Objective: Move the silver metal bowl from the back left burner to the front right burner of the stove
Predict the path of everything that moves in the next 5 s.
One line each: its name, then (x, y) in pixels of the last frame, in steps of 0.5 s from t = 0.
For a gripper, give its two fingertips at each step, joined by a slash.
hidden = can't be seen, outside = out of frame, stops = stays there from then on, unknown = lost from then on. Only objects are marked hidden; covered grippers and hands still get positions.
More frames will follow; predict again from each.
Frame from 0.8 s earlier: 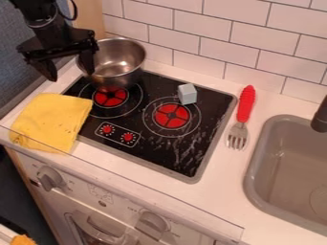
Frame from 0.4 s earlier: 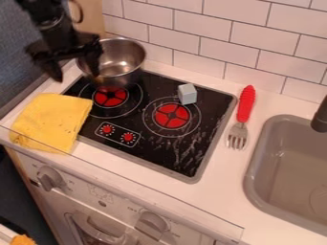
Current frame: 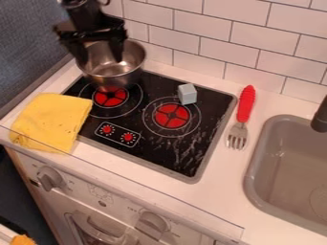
silver metal bowl: (111, 64) (111, 64) (111, 64) (111, 64) (110, 63) (109, 62) (117, 61) (134, 59) (147, 92) (159, 126) (162, 125)
black robot gripper: (84, 64)/(119, 62) (120, 61)/(151, 64) (123, 69)/(152, 77) (129, 74)/(147, 82) (133, 75)/(143, 80) (134, 75)/(140, 78) (144, 73)/(150, 75) (165, 74)/(172, 77) (178, 111)/(186, 116) (186, 146)/(196, 154) (187, 142)/(201, 151)

